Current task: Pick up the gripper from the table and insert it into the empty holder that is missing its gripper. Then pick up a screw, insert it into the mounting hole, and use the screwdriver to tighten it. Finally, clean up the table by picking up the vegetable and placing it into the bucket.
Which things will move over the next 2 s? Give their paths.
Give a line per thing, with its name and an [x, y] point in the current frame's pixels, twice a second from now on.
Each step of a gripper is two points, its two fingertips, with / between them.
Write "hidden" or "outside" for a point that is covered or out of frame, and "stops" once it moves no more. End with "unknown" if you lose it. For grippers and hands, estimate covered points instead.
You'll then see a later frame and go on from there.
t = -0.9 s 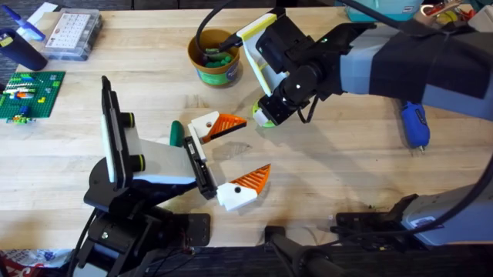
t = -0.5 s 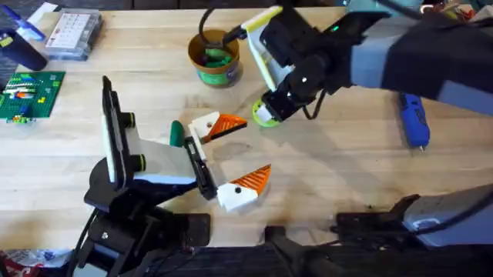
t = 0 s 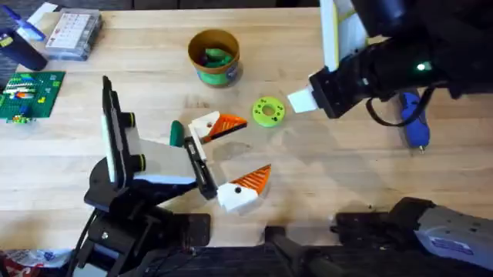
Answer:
right gripper: [308, 97]/[339, 72] [280, 115]/[307, 98] [274, 118]/[296, 102] [272, 118]/[287, 106] [275, 115]/[280, 110]

